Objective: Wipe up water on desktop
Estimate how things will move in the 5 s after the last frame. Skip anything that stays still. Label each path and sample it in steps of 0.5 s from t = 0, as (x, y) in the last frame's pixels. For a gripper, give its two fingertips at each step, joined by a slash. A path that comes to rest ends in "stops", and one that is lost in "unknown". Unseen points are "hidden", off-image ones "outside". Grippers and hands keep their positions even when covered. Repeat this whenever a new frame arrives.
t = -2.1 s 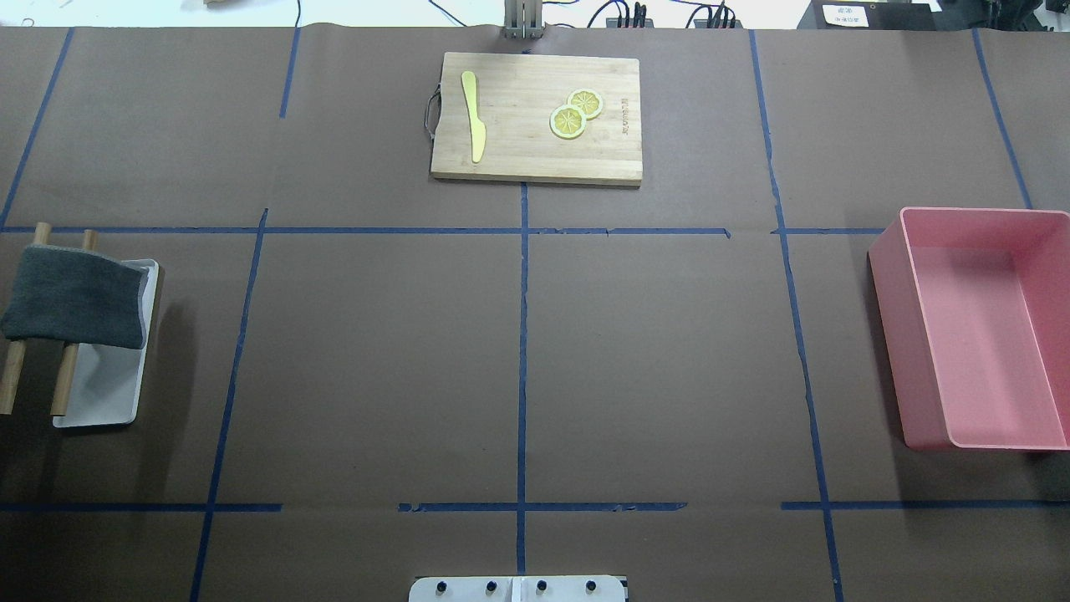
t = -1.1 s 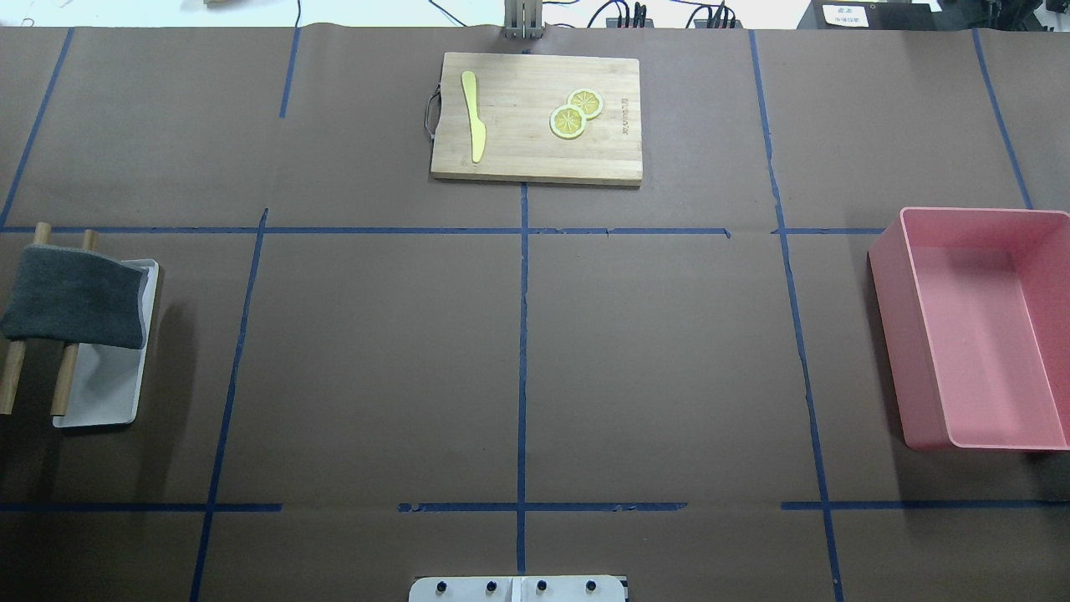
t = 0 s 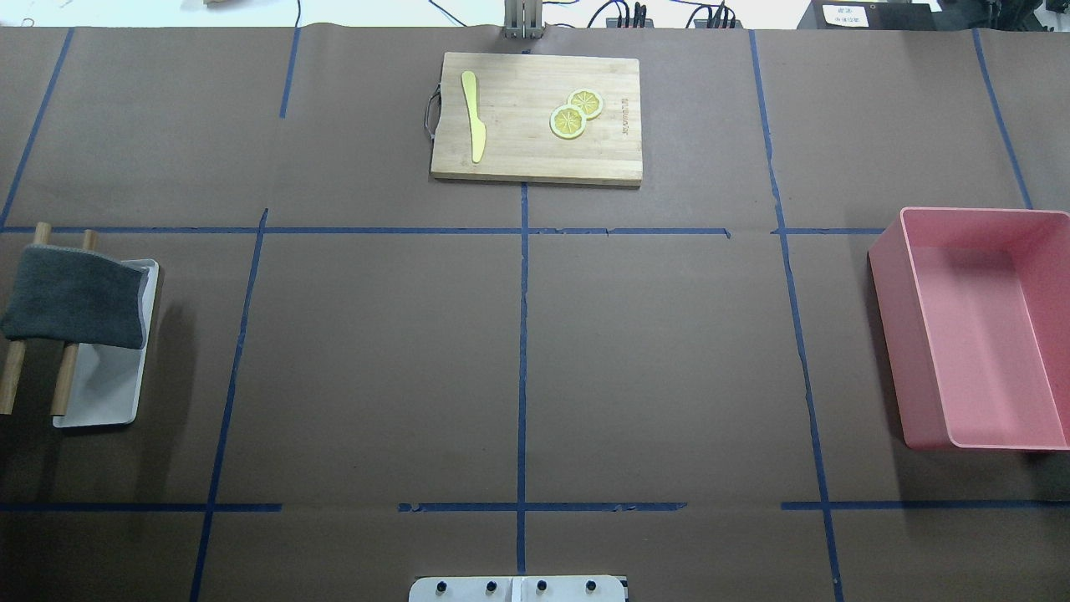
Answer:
left gripper: outside outside outside outside (18, 277)/(6, 319) (36, 286)/(21, 318) (32, 289)/(23, 307) (32, 289)/(26, 301) (29, 291)/(24, 300) (25, 293)/(20, 302) (21, 286)/(16, 294)

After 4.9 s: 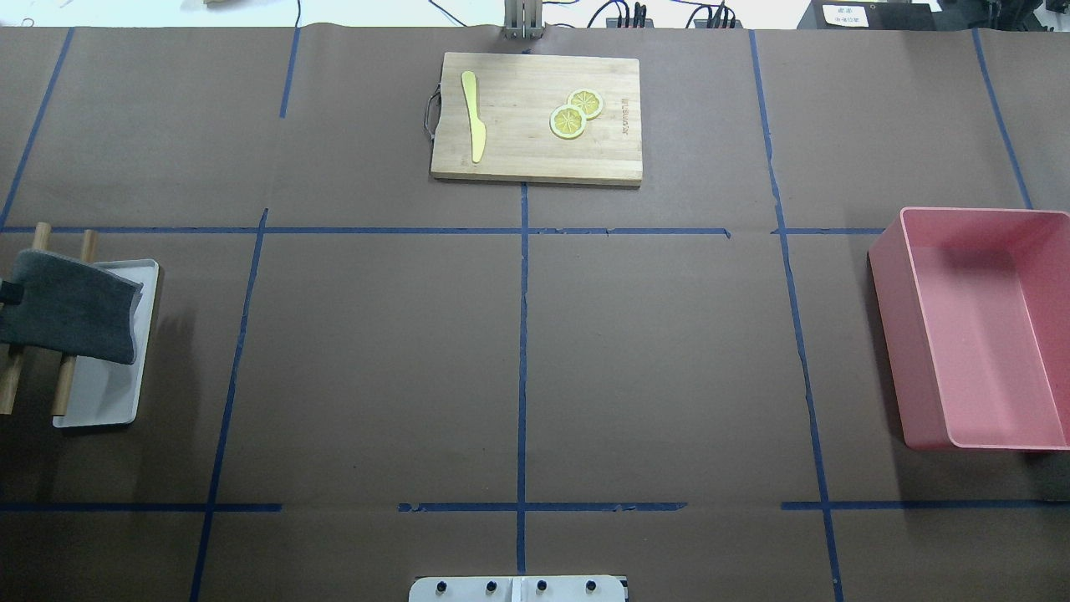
dark grey cloth: (67, 308) (60, 259) (55, 212) (119, 199) (182, 186) (245, 173) (342, 169) (442, 165) (516, 174) (553, 202) (580, 226)
left gripper: (22, 294)/(17, 303) (14, 237)/(9, 246) (9, 182)/(4, 190) (81, 167)/(75, 175) (153, 152)/(146, 159) (224, 136)/(218, 143) (326, 127)/(319, 134) (431, 119)/(423, 126) (510, 125)/(501, 132) (550, 154)/(540, 159) (584, 182)/(574, 187)
right gripper: outside outside outside outside outside (838, 109)/(841, 94) (744, 166)/(748, 147) (645, 227)/(649, 205) (581, 265)/(591, 238) (570, 267)/(594, 236) (563, 268)/(604, 229)

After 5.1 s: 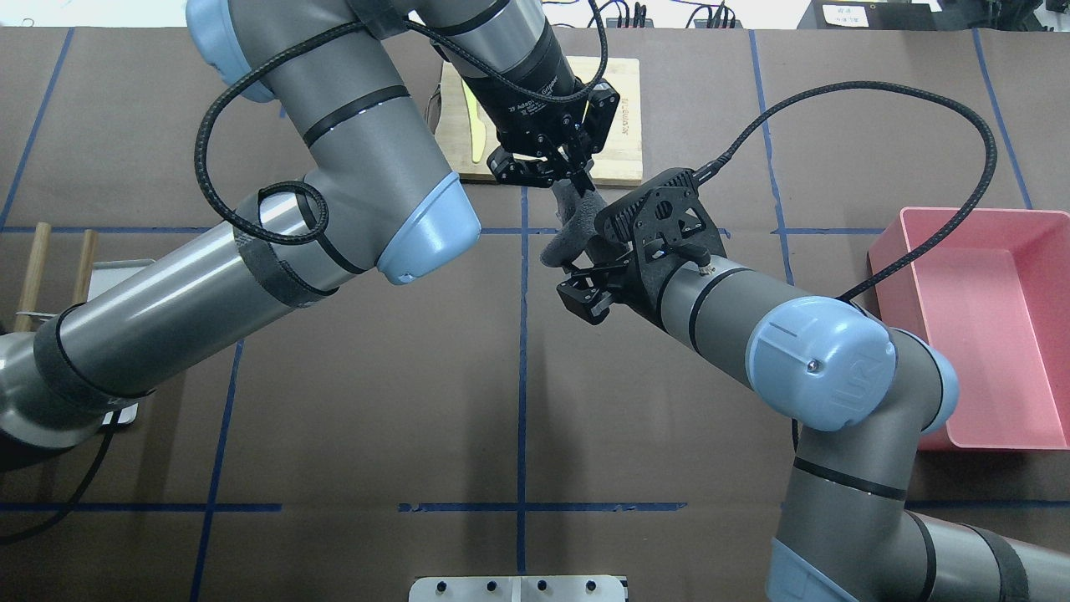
dark grey cloth: (583, 229) (583, 229) (583, 230) (583, 230) (583, 231) (583, 231) (587, 234) (595, 241) (603, 249) (647, 260) (718, 274)
left gripper: (588, 186)/(578, 191) (590, 189)/(580, 194) (588, 189)/(578, 194) (586, 189)/(576, 194) (584, 189)/(574, 194) (583, 189)/(573, 194) (579, 178)/(560, 190) (566, 150)/(523, 181) (552, 121)/(486, 171) (465, 98)/(388, 157) (320, 79)/(241, 139)
right gripper: (562, 268)/(605, 227) (562, 268)/(608, 227) (567, 264)/(605, 231) (574, 259)/(600, 236) (580, 255)/(596, 240) (582, 253)/(593, 242) (584, 253)/(594, 243) (588, 256)/(598, 246) (593, 258)/(603, 248) (633, 264)/(643, 255) (700, 273)/(710, 265)

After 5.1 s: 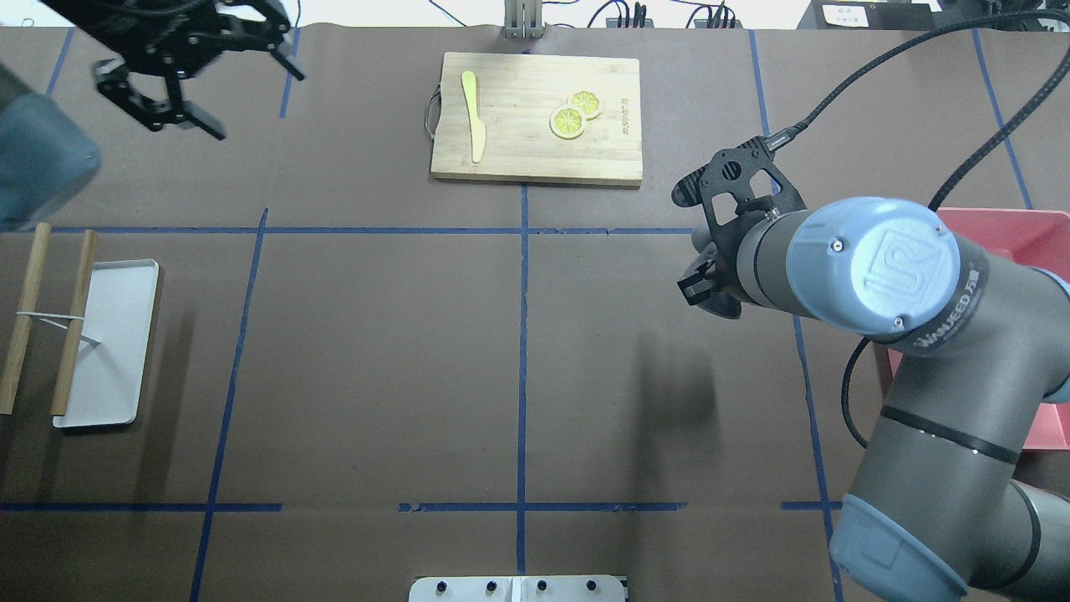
dark grey cloth: (727, 276) (760, 308) (765, 318) (755, 332) (707, 368) (641, 413) (607, 423) (659, 362) (702, 324) (734, 299) (695, 344)
left gripper: (301, 77)/(222, 137) (143, 81)/(47, 125) (59, 95)/(9, 119) (22, 104)/(0, 117) stops
right gripper: (709, 274)/(719, 266) (750, 300)/(761, 293) (759, 313)/(771, 306) (749, 331)/(761, 324) (697, 366)/(709, 361) (630, 409)/(643, 405) (596, 421)/(609, 418) (644, 365)/(657, 361) (688, 319)/(701, 316) (721, 288)/(733, 284) (683, 337)/(695, 335)

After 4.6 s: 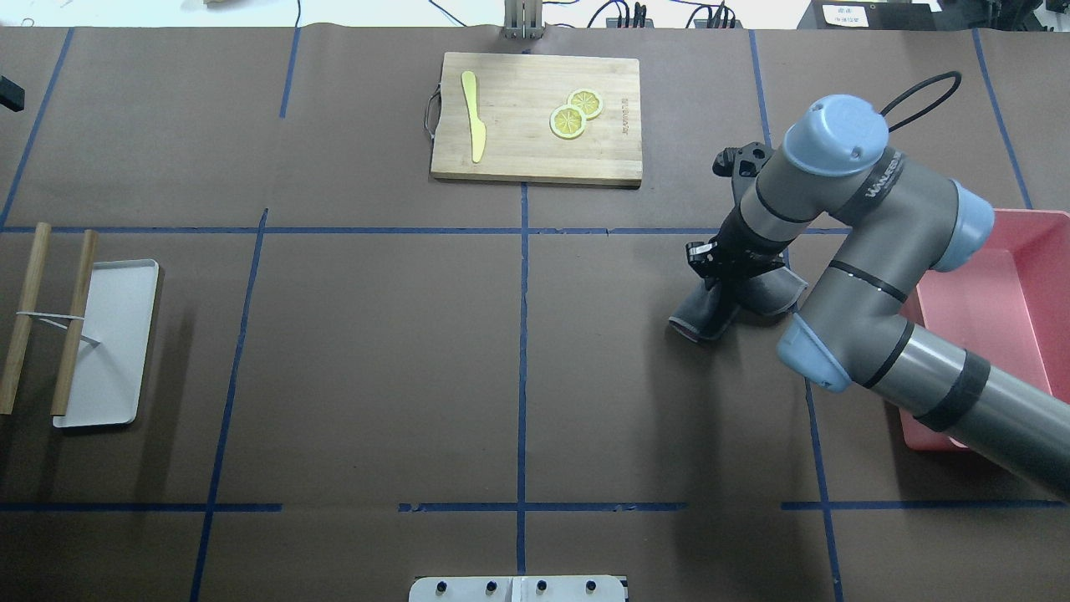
dark grey cloth: (736, 301) (679, 361) (632, 408) (632, 362) (661, 275) (863, 217) (988, 285) (993, 340) (963, 351) stops
right gripper: (722, 289)/(734, 286) (667, 357)/(679, 354) (622, 407)/(635, 405) (628, 351)/(640, 347) (663, 252)/(671, 245) (871, 196)/(874, 187) outside outside outside outside outside

